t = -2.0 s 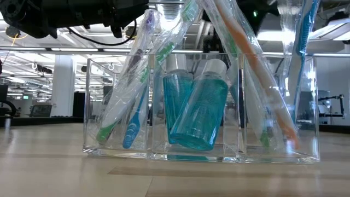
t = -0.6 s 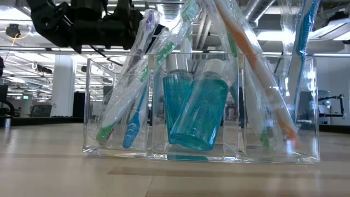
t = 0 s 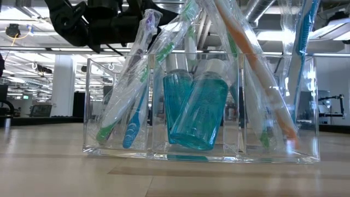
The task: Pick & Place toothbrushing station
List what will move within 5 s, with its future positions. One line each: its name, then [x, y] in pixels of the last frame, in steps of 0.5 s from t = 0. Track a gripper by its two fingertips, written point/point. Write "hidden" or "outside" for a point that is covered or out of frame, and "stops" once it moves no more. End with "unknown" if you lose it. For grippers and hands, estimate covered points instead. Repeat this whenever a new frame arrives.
wrapped green and white toothbrush: [190, 36] [189, 33] [186, 30] [187, 30] [188, 30] [182, 27] [158, 16] [128, 15] [120, 21] [124, 28] [129, 35]
robot's left gripper: [186, 34]/[184, 19] [186, 28]/[184, 12] [188, 22]/[187, 7] [188, 20]/[187, 13] [188, 17]/[188, 16] [187, 25]/[187, 25] [163, 21]/[163, 21] [134, 6]/[134, 6] outside outside outside
robot's right gripper: [192, 7]/[192, 7] [191, 6]/[191, 6] [188, 4]/[188, 4] [188, 3]/[188, 3] [188, 4]/[188, 4] [192, 8]/[192, 7] [210, 14]/[211, 12] [216, 18]/[217, 17] stops

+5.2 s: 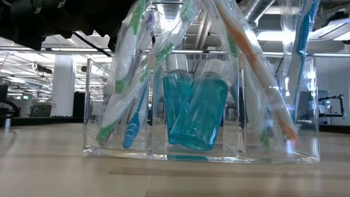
wrapped green and white toothbrush: [130, 37] [128, 47] [125, 56] [122, 66] [121, 70] [122, 72] [125, 72] stops
robot's left gripper: outside [143, 4]/[143, 3] [147, 19]/[147, 19] [147, 23]/[146, 22] [144, 27]/[143, 26] [144, 32]/[139, 25] [141, 32]/[129, 16] [140, 62]/[141, 59] [142, 87]/[145, 85] [147, 107]/[151, 106] [146, 114]/[150, 113]
robot's right gripper: [216, 20]/[217, 19] [216, 20]/[217, 19] [216, 20]/[217, 19] [216, 21]/[217, 19] [216, 21]/[217, 19] [216, 21]/[217, 19] [216, 21]/[217, 19] [213, 22]/[215, 21] [211, 32]/[212, 31] [208, 32]/[209, 31] [208, 32]/[209, 31]

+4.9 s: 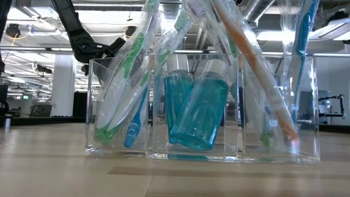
robot's left gripper: [147, 113]/[151, 112] [143, 116]/[147, 115] [144, 122]/[148, 122] [148, 126]/[151, 126] [151, 126]/[151, 126] [155, 94]/[155, 94] [159, 69]/[159, 69] [161, 50]/[161, 50] [158, 31]/[158, 31] [159, 29]/[159, 29] [160, 25]/[160, 25]
robot's right gripper: [208, 32]/[209, 31] [208, 32]/[209, 31] [205, 30]/[207, 30] [206, 30]/[207, 30] [206, 30]/[207, 30] [205, 30]/[207, 30] [198, 29]/[200, 29] [184, 23]/[186, 25] [167, 32]/[170, 35] [164, 36]/[166, 39] [156, 37]/[158, 40]

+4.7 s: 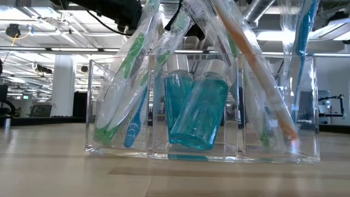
wrapped orange and white toothbrush: [160, 36] [159, 34] [158, 33] [158, 32] [159, 31] [181, 31] [208, 31] [235, 29] [247, 28] [251, 27] [275, 16]
robot's left gripper: [159, 27]/[159, 27] [160, 25]/[160, 25] [160, 24]/[160, 24] [160, 24]/[160, 24] [155, 23]/[156, 22] [152, 32]/[153, 32] [151, 37]/[151, 36] [151, 34]/[152, 34] [153, 31]/[153, 31] stops
robot's right gripper: [164, 36]/[166, 39] [156, 40]/[158, 43] [155, 40]/[157, 43] [154, 37]/[154, 37] [154, 31]/[154, 31] [171, 5]/[171, 5] outside outside outside outside outside

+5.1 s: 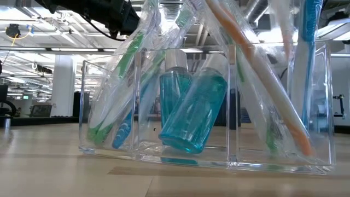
wrapped orange and white toothbrush: [281, 14] [275, 39] [258, 73] [259, 76] stops
robot's right gripper: outside outside [243, 18]/[243, 18] [241, 27]/[240, 29] [251, 13]/[243, 26] [268, 29]/[258, 41] [283, 79]/[279, 82] [295, 101]/[292, 99] [295, 104]/[290, 102] [301, 118]/[290, 114] [306, 136]/[295, 130]

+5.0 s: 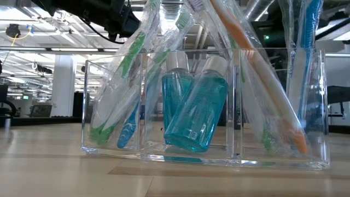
wrapped blue and white toothbrush: hidden hidden hidden hidden hidden [214, 49] [207, 48] [205, 48] [206, 33] [205, 26] [205, 24]
robot's left gripper: [152, 34]/[152, 33] [152, 34]/[152, 33] [151, 34]/[152, 34] [151, 34]/[152, 34] [151, 34]/[152, 34] [151, 34]/[152, 34] [154, 27]/[154, 27] [155, 20]/[155, 20] [166, 16]/[166, 22] [189, 14]/[187, 31] [190, 16]/[188, 31]
robot's right gripper: [306, 136]/[295, 130] [297, 129]/[286, 124] [300, 140]/[289, 135] [294, 134]/[294, 134] [277, 117]/[277, 117] [242, 77]/[242, 77] [224, 66]/[224, 66] [212, 55]/[212, 55] [203, 36]/[203, 36] [204, 33]/[204, 33] [202, 30]/[202, 30]

